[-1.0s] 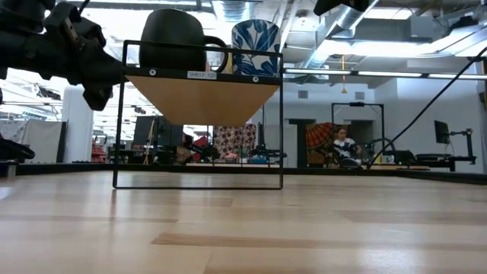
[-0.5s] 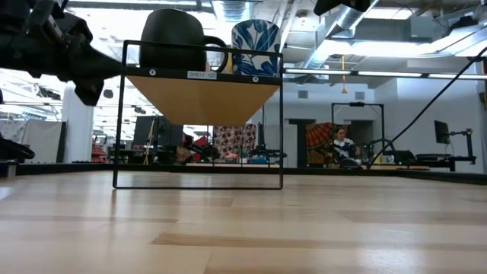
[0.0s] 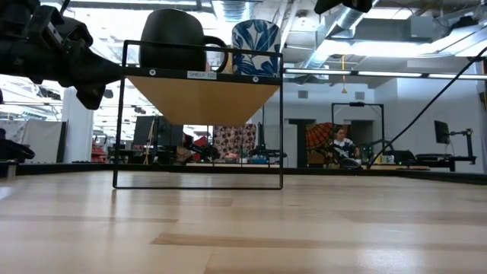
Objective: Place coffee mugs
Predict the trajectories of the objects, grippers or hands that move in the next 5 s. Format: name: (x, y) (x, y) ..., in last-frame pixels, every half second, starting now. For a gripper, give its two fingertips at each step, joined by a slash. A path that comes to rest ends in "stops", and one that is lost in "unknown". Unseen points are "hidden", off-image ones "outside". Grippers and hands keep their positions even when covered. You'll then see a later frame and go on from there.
robot's right gripper: (317, 13)/(317, 14) (343, 26)/(343, 26) (356, 51)/(356, 52) (378, 55)/(378, 55) (385, 73)/(385, 73) (383, 79)/(382, 81) (383, 80)/(383, 82) (384, 74)/(383, 75) stops

